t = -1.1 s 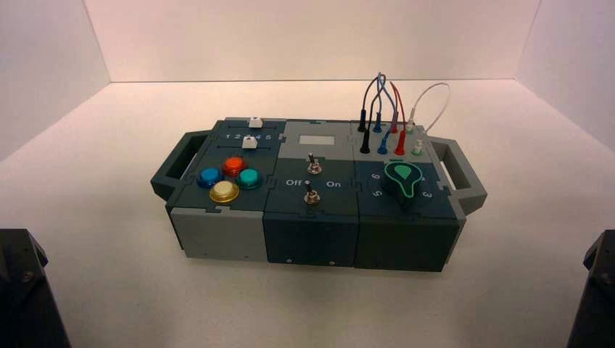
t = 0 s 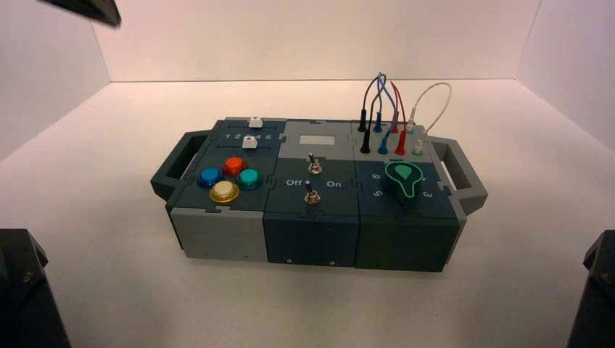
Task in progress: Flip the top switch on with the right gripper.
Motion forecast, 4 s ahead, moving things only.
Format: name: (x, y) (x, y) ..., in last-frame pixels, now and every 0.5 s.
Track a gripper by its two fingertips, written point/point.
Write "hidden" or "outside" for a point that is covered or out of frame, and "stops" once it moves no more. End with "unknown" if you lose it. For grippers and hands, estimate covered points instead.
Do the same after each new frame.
left gripper: (117, 27)/(120, 23) (143, 75)/(147, 72) (170, 122)/(174, 120) (187, 151)/(192, 149) (190, 152)/(195, 150) (194, 153)/(199, 151) stops
right gripper: outside outside outside (307, 83)/(312, 86) (301, 109)/(305, 112) (295, 135)/(299, 137) (294, 149)/(298, 151) (298, 155)/(302, 156) (300, 159)/(305, 160)

